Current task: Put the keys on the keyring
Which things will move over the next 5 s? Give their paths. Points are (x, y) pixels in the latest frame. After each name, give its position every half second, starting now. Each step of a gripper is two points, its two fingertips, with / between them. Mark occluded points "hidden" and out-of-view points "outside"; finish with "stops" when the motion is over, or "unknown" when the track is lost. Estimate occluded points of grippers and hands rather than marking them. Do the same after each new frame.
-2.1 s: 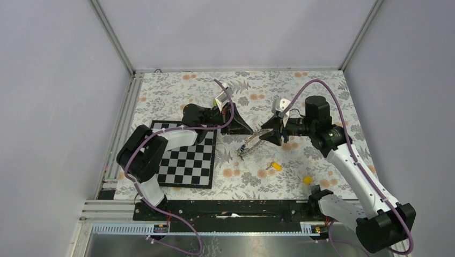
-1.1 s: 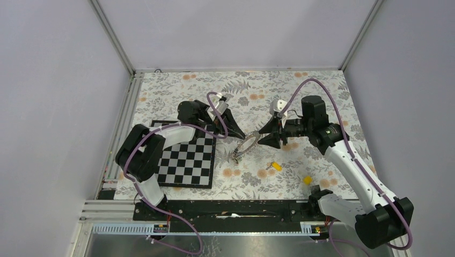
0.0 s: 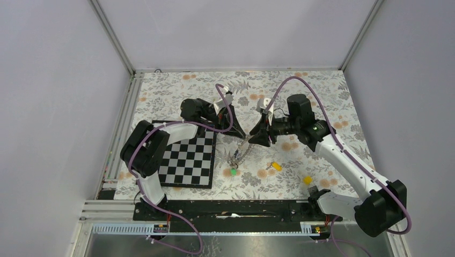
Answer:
large metal keyring with green and blue tagged keys: (241, 151) (244, 149) (243, 149) (246, 147) (249, 146) (251, 143) (249, 144) (245, 147) stops
robot's left gripper: (246, 137)/(246, 137) (246, 137)/(246, 137) (246, 137)/(246, 137) (247, 118)/(239, 129) (242, 95)/(237, 96) (231, 83)/(227, 88) (224, 92)/(229, 104) (242, 127)/(240, 136) (245, 134)/(244, 138) (246, 134)/(246, 138) (248, 134)/(248, 135)
robot's right gripper: (248, 141)/(249, 134) (246, 140)/(247, 133) (246, 137)/(246, 137) (250, 136)/(250, 136) (252, 136)/(252, 136) (253, 134)/(253, 134) (254, 133)/(254, 133) (249, 134)/(249, 134) stops

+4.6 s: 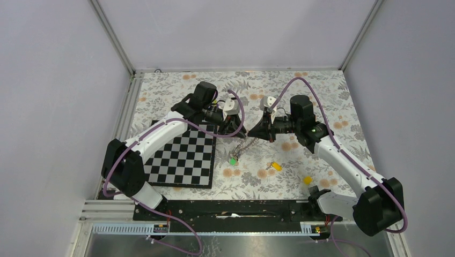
large metal keyring with green and blue tagged keys: (243, 147) (244, 147) (241, 148) (245, 148) (246, 144) (247, 140) (248, 136) (247, 139) (248, 137) (249, 137) (249, 142)
robot's left gripper: (247, 133)/(246, 137) (248, 135)/(248, 135) (243, 135)/(243, 135) (243, 135)/(243, 135) (245, 135)/(245, 135) (240, 123)/(240, 133) (244, 122)/(244, 129) (246, 121)/(246, 126) (247, 123)/(247, 125) stops
robot's right gripper: (248, 134)/(248, 134) (248, 133)/(248, 133) (251, 136)/(253, 128) (248, 136)/(249, 128) (246, 135)/(246, 132) (247, 131)/(247, 131) (248, 123)/(248, 123) stops

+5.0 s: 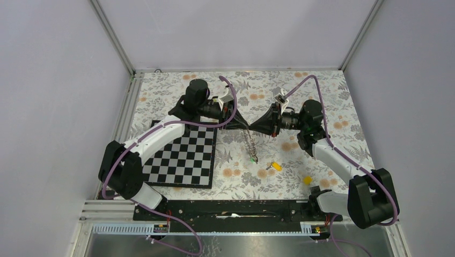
large metal keyring with green and blue tagged keys: (250, 142) (250, 142) (251, 143) (250, 144) (246, 146) (242, 148) (244, 144) (249, 139) stops
robot's left gripper: (249, 126)/(249, 128) (249, 127)/(248, 135) (249, 128)/(248, 133) (248, 129)/(248, 129) (248, 129)/(248, 129) (248, 136)/(248, 136) (248, 135)/(248, 135) (245, 126)/(245, 133) (246, 122)/(246, 127) stops
robot's right gripper: (249, 126)/(249, 126) (249, 127)/(249, 127) (249, 128)/(249, 128) (249, 128)/(249, 128) (253, 133)/(253, 127) (251, 135)/(251, 129) (248, 135)/(248, 135) (249, 130)/(249, 130) (251, 124)/(251, 124) stops

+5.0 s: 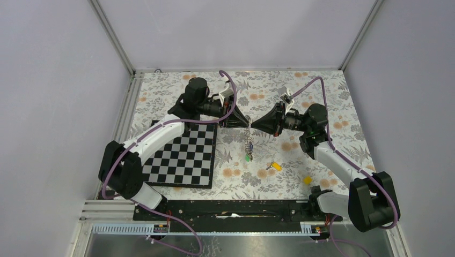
large metal keyring with green and blue tagged keys: (249, 138) (249, 138) (249, 139) (237, 143) (232, 148) stops
robot's left gripper: (249, 123)/(249, 125) (250, 125)/(250, 126) (250, 129)/(250, 129) (239, 133)/(239, 133) (233, 137)/(233, 137) stops
robot's right gripper: (251, 124)/(251, 124) (251, 124)/(251, 124) (251, 126)/(251, 125) (260, 136)/(266, 122) (271, 158)/(277, 147) (273, 170)/(277, 161) (271, 165)/(275, 158) (271, 164)/(274, 160) (271, 162)/(273, 159) (272, 160)/(272, 160) (273, 158)/(273, 158)

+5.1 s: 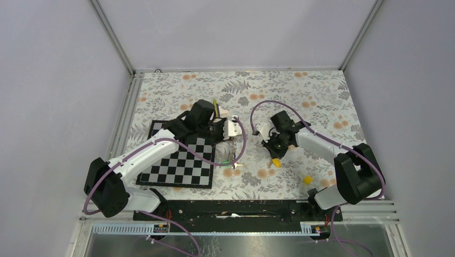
large metal keyring with green and blue tagged keys: (232, 149) (232, 149) (232, 149) (232, 149) (232, 149) (232, 149) (234, 150) (241, 150) (247, 151) stops
key with yellow tag: (275, 163) (275, 162) (275, 162) (275, 162) (275, 162) (275, 162) hidden hidden (251, 146) stops
robot's left gripper: (234, 139)/(234, 139) (234, 140)/(234, 140) (234, 140)/(234, 140) (234, 140)/(234, 140) (234, 140)/(234, 140) (234, 140)/(234, 140) (236, 143)/(236, 143) (243, 142)/(243, 142) (248, 142)/(248, 142) stops
robot's right gripper: (273, 157)/(273, 157) (272, 157)/(272, 157) (272, 157)/(273, 156) (272, 156)/(273, 155) (272, 157)/(273, 155) (272, 156)/(272, 156) (267, 149)/(267, 149) (254, 140)/(254, 140) stops

